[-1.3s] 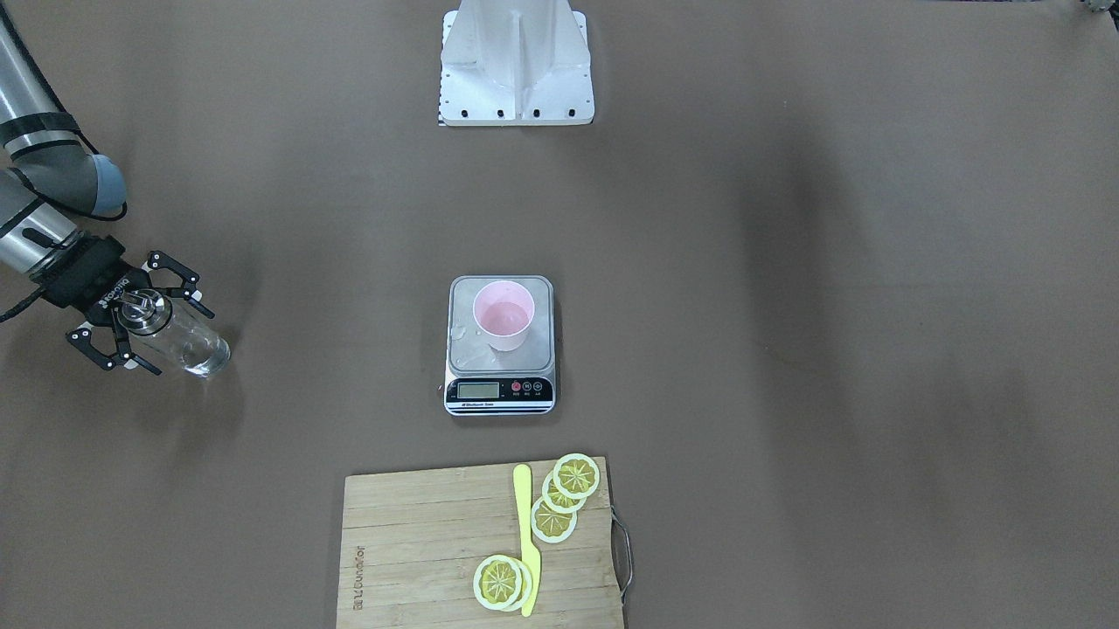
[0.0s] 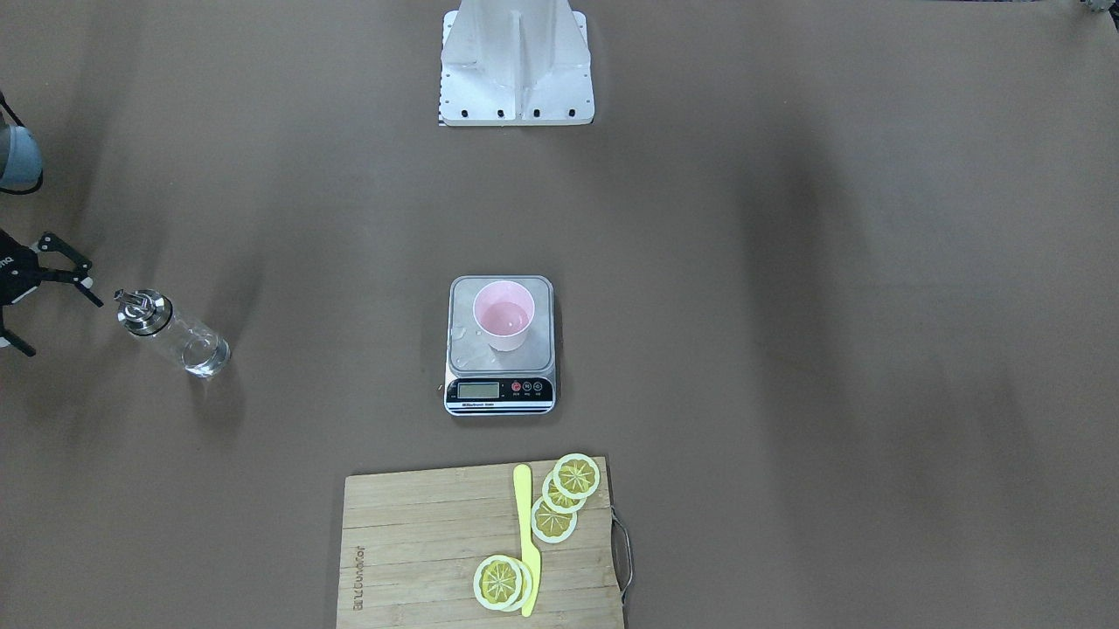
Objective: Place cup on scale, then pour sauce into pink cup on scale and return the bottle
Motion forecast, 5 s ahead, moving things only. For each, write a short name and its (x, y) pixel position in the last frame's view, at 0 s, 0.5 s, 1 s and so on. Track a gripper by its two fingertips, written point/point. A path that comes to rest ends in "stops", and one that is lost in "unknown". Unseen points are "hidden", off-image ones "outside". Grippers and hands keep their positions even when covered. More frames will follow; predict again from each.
robot's right gripper: (103, 305)/(41, 350) outside outside outside outside outside outside outside outside stops

